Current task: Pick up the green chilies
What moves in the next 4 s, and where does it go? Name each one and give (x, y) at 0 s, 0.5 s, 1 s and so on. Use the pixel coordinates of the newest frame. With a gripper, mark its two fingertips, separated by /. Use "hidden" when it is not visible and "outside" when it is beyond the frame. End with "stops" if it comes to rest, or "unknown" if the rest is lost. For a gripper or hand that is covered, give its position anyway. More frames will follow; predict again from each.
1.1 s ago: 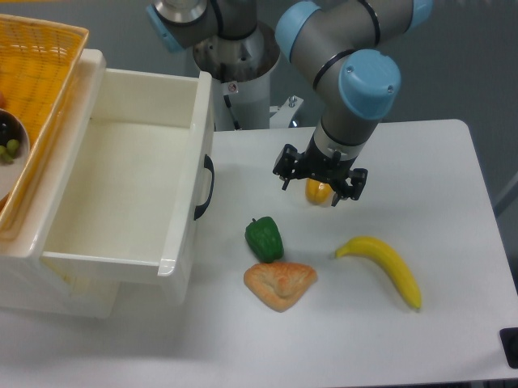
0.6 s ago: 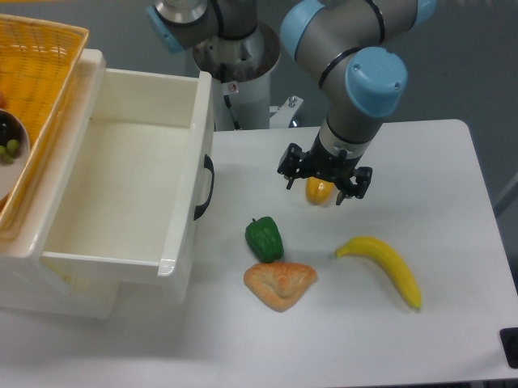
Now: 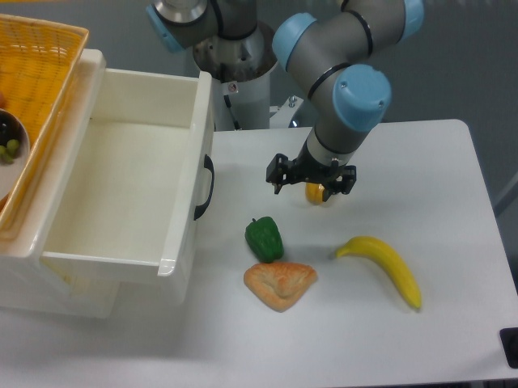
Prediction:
green bell pepper: (265, 240) (265, 240) (265, 240) (265, 240) (265, 240) (265, 240) (265, 240) (268, 243) (278, 246)
gripper: (320, 196)/(276, 190) (309, 205)/(267, 208) (297, 218)/(255, 224) (299, 221)/(258, 230) (293, 231)/(253, 240) (290, 236)/(250, 246) (288, 234)/(249, 244) (278, 236)/(254, 243) (289, 242)/(269, 247)

